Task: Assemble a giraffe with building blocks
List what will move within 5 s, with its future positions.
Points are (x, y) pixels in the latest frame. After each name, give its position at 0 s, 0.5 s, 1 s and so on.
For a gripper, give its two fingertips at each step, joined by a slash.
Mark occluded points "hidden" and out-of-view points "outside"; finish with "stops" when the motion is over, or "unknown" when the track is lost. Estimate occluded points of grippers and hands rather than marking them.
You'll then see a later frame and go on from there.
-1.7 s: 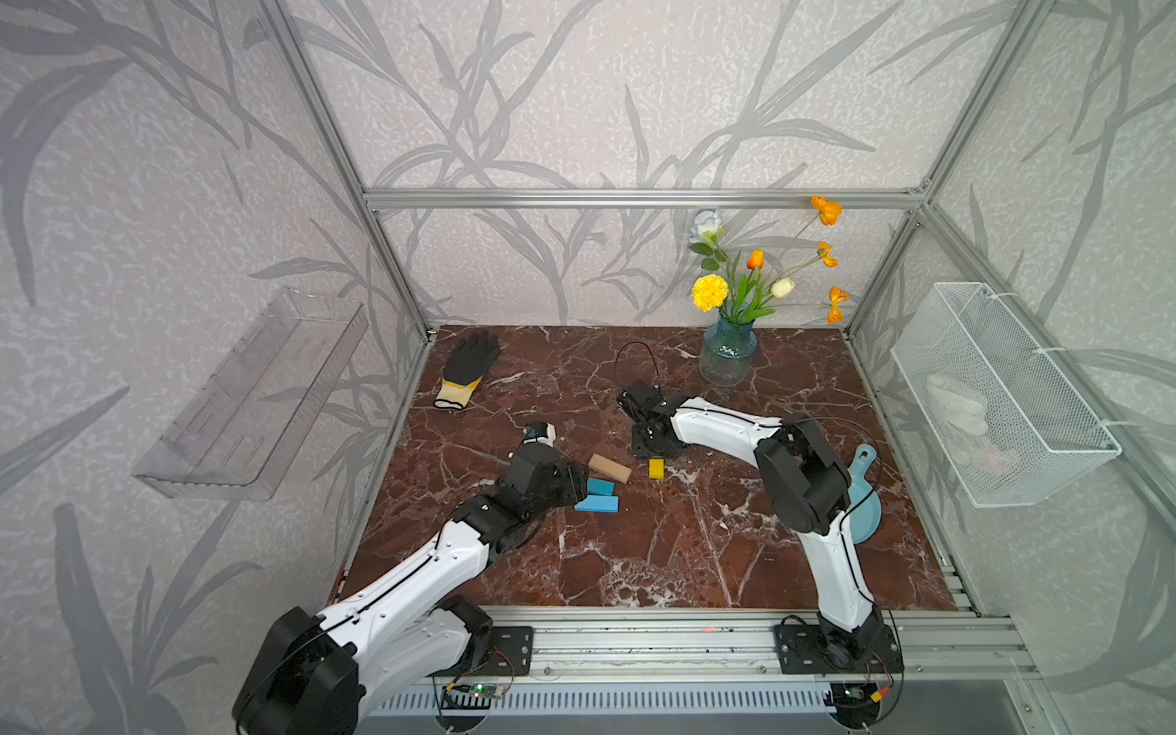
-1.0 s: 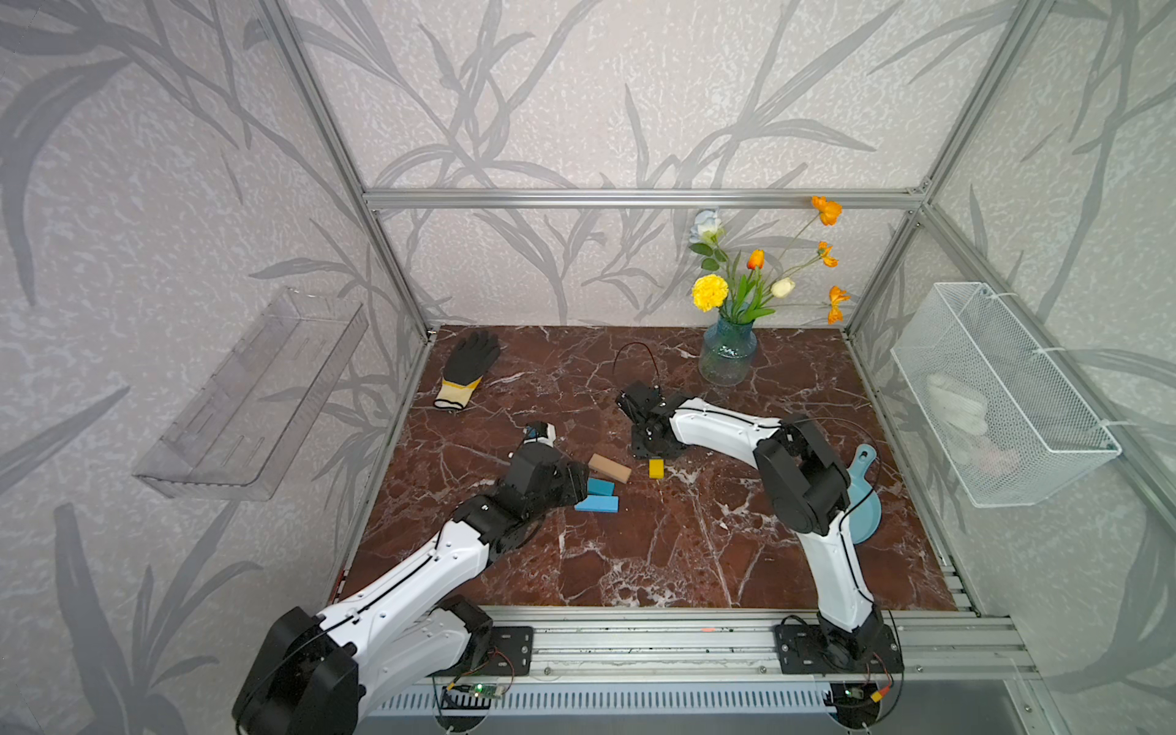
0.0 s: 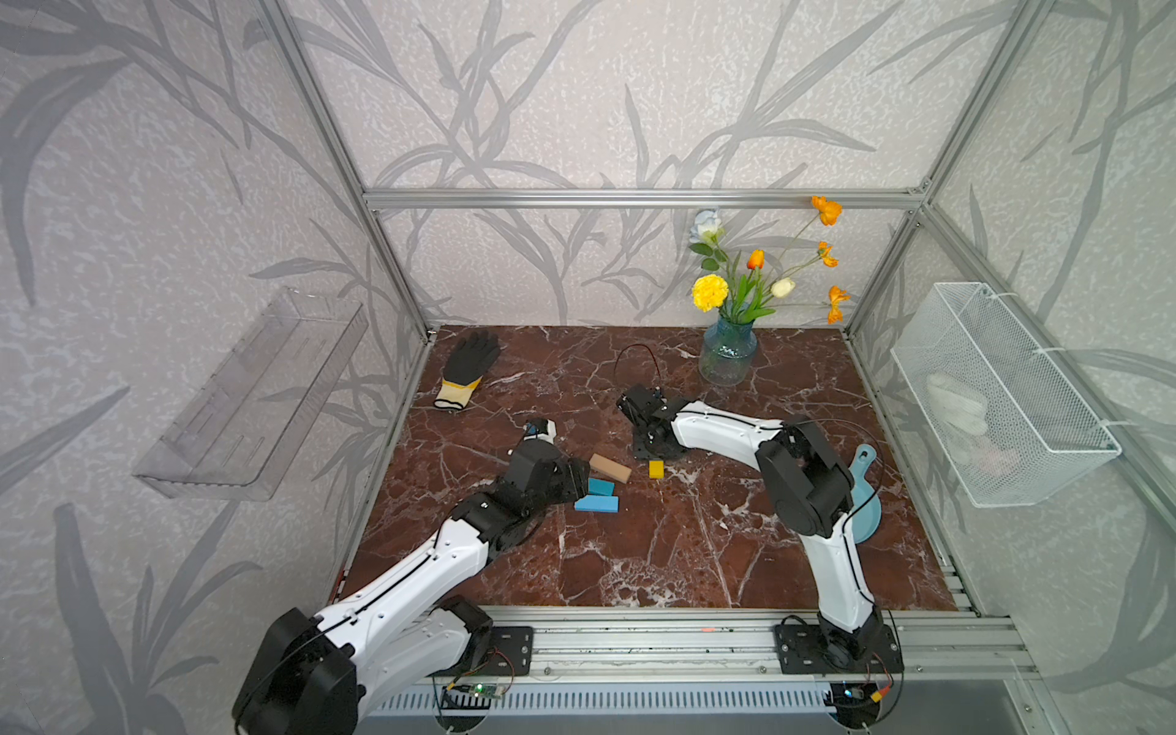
tan wooden block: (610, 469) (610, 469) (610, 469) (610, 469) (610, 469) hidden (611, 469) (635, 453) (704, 402) (712, 428) (682, 437)
robot's left gripper: (560, 471)/(588, 466) (560, 470)/(589, 466) (560, 470)/(589, 466) (560, 470)/(589, 466) (529, 466)/(562, 456) (520, 469)/(552, 457) (523, 469)/(555, 459) (525, 468)/(557, 458) (527, 468)/(559, 458) (535, 466)/(566, 457) (544, 463)/(575, 455)
robot's right gripper: (643, 450)/(663, 450) (640, 449)/(661, 450) (642, 450)/(664, 449) (626, 446)/(668, 436) (606, 488)/(634, 467) (591, 476)/(616, 456) (596, 474)/(619, 458) (609, 467)/(617, 462) (695, 391)/(707, 396) (711, 423)/(723, 430) (683, 446)/(684, 430)

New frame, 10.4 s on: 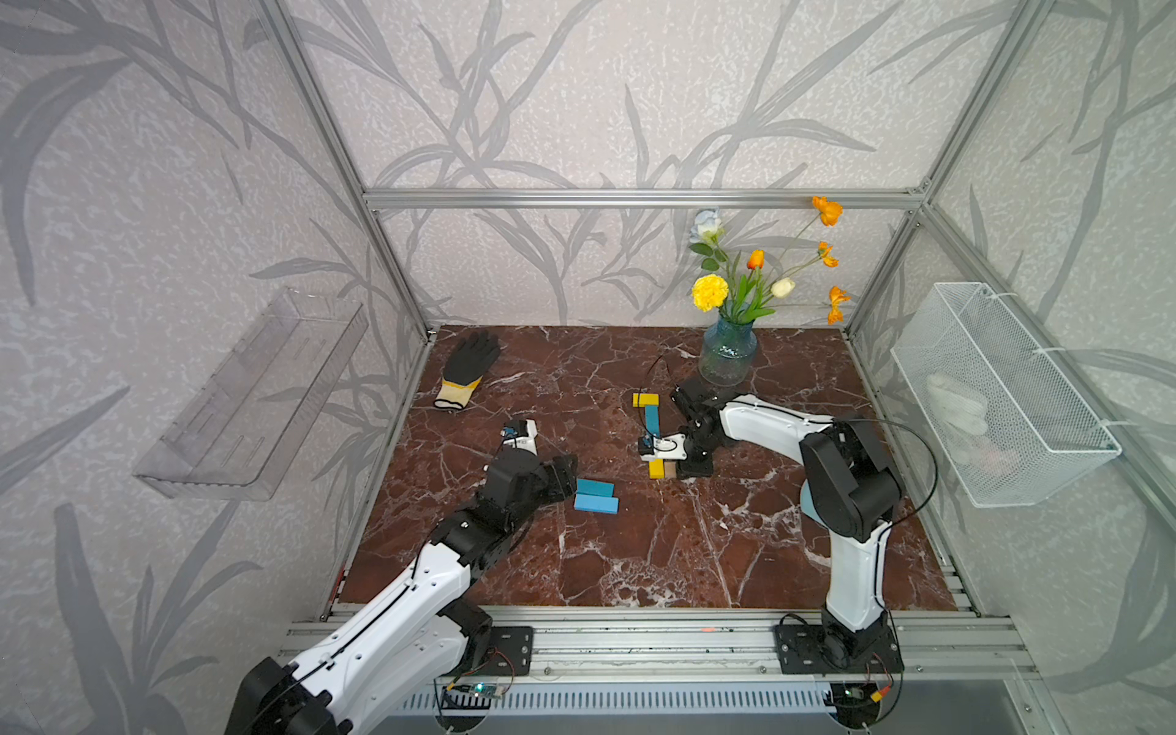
robot's left gripper: (546, 464)/(576, 458) (545, 465)/(576, 459) (545, 464)/(576, 458) (545, 464)/(575, 458) (517, 469)/(547, 454) (506, 476)/(533, 457) stops
robot's right gripper: (679, 479)/(678, 463) (677, 477)/(676, 464) (676, 489)/(673, 449) (658, 463)/(662, 414) (614, 488)/(642, 447) (591, 529)/(606, 491) (606, 511)/(623, 486) (595, 539)/(610, 514) (584, 529)/(602, 498) (575, 522)/(587, 500) (601, 512)/(608, 501)

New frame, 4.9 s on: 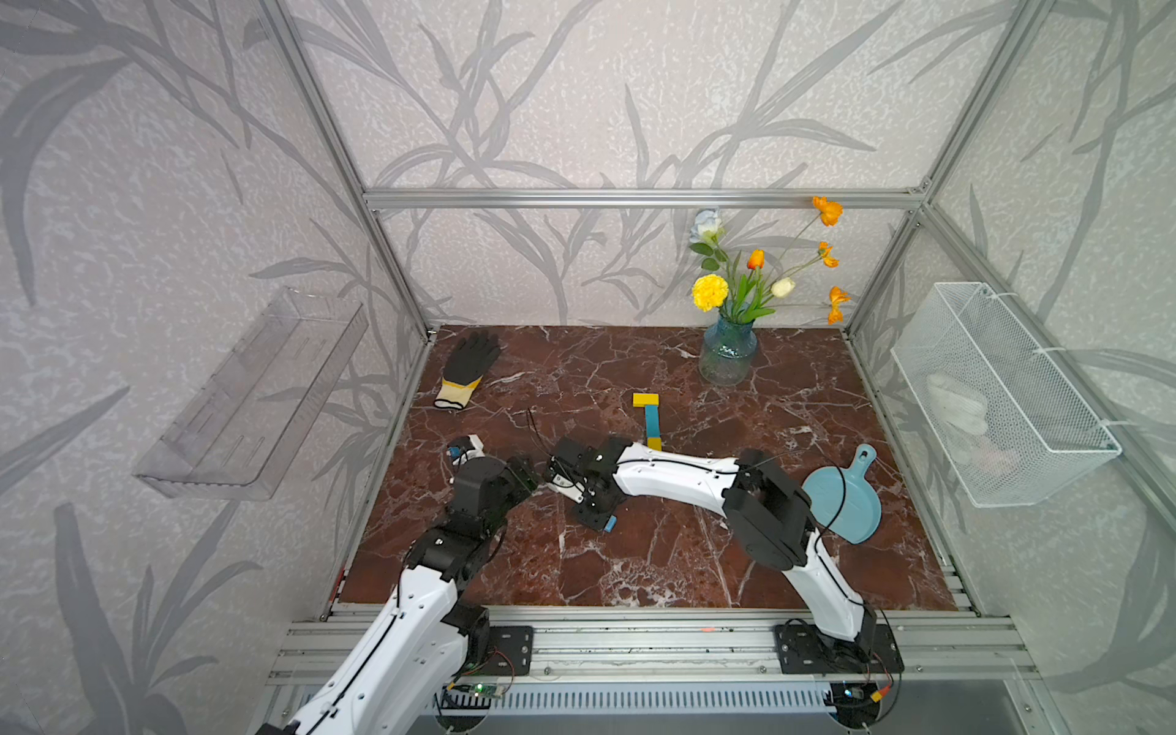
light blue block: (599, 514) (668, 504) (720, 502) (713, 500) stops
robot's left gripper: (502, 477)/(529, 458) (509, 478)/(535, 460) (522, 485)/(548, 468) (522, 482)/(547, 466) (522, 482)/(547, 466) (522, 483)/(547, 467) (545, 495)/(574, 482) (570, 472)/(598, 457) (597, 455)/(623, 447) (614, 470)/(639, 464) (590, 490)/(619, 483)
robot's right gripper: (590, 520)/(596, 508) (716, 443)/(730, 437) (713, 504)/(725, 500) (703, 501)/(715, 498) (694, 498)/(715, 492) (689, 494)/(722, 481) (721, 490)/(754, 471) (705, 527)/(735, 509) (697, 530)/(726, 513) (704, 534)/(732, 518) (702, 545)/(729, 529)

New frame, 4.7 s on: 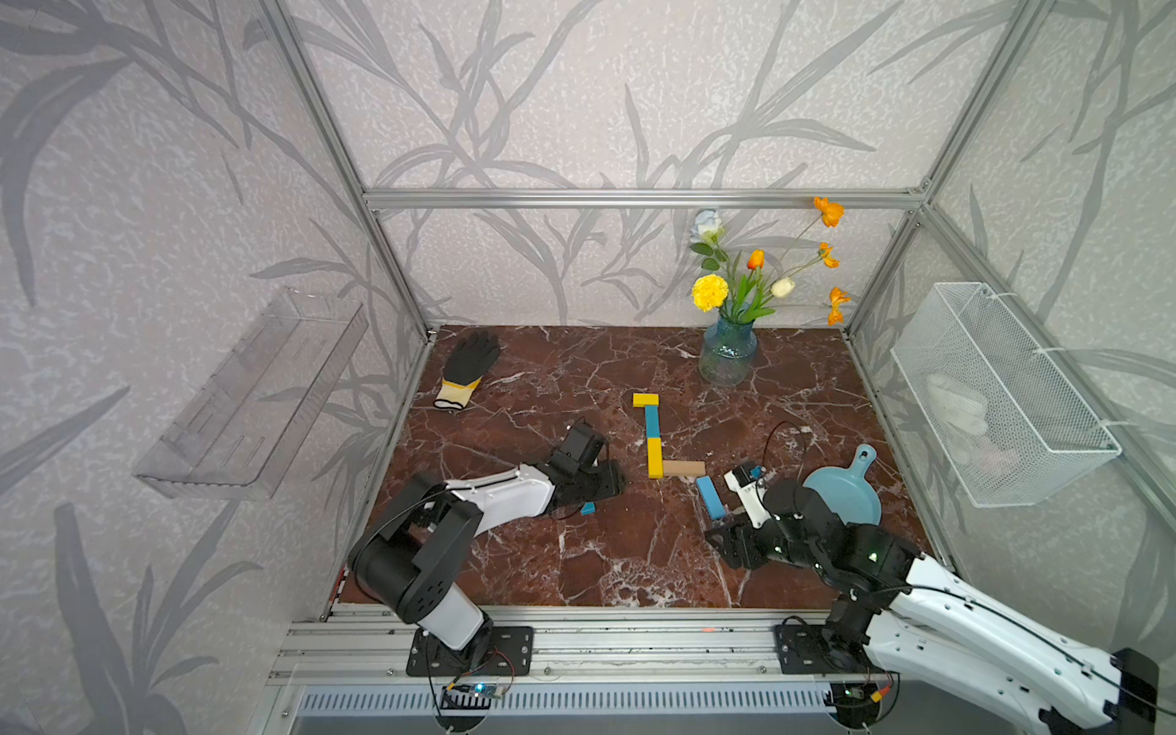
teal block: (588, 494) (581, 494) (581, 494) (582, 494) (584, 495) (589, 499) (600, 504) (633, 514) (646, 511) stops
robot's left gripper: (599, 487)/(625, 480) (577, 469)/(610, 464) (549, 486)/(581, 482) (559, 495)/(590, 491) (563, 496)/(592, 492) (575, 493)/(588, 491) (599, 509)/(612, 510) (635, 516)/(647, 520) (642, 507)/(654, 511) (640, 498)/(660, 505) (642, 496)/(658, 501)
robot's right gripper: (706, 536)/(733, 521) (697, 548)/(724, 532) (694, 556)/(721, 540) (701, 558)/(728, 543) (703, 560)/(730, 545) (707, 562)/(734, 548) (728, 547)/(757, 534) stops

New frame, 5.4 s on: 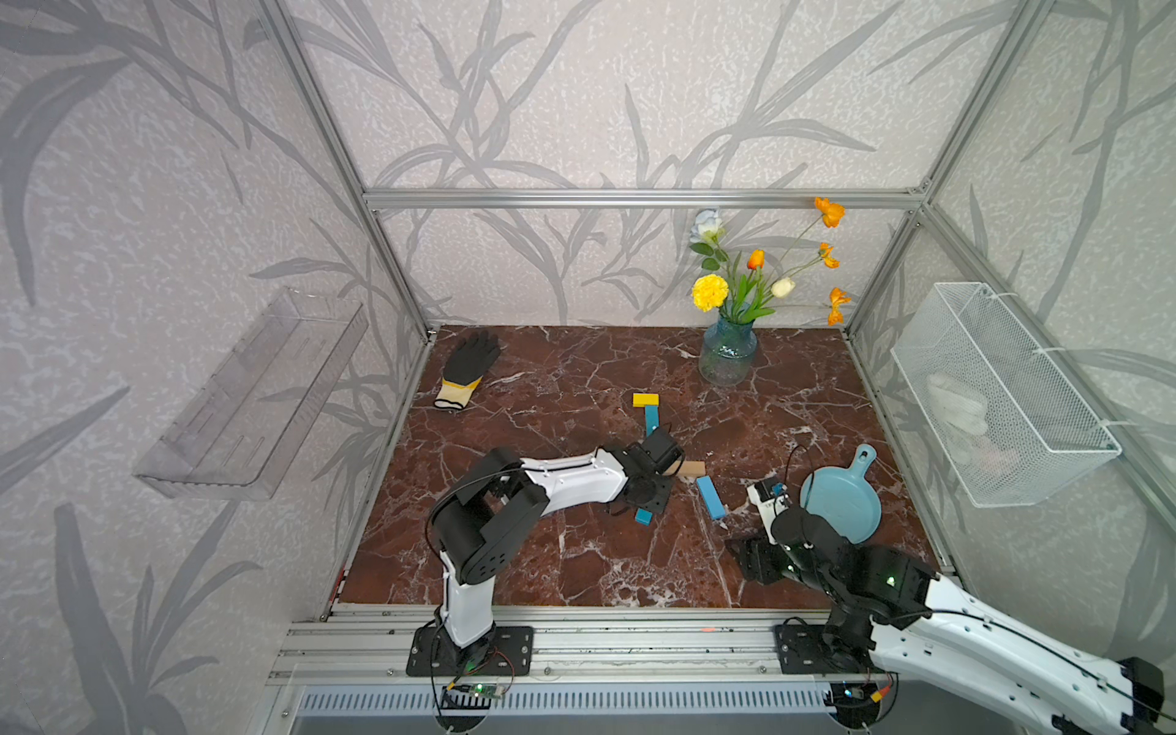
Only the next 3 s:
robot's left gripper: (643, 494)/(659, 499) (643, 491)/(659, 497) (620, 489)/(663, 504) (493, 429)/(542, 419) (466, 430)/(511, 426) (441, 443)/(487, 431) (459, 433)/(504, 425)
robot's right gripper: (727, 544)/(758, 533) (725, 543)/(756, 531) (723, 544)/(760, 531) (758, 468)/(807, 460) (767, 435)/(814, 432) (759, 426)/(805, 423) (760, 425)/(806, 423)

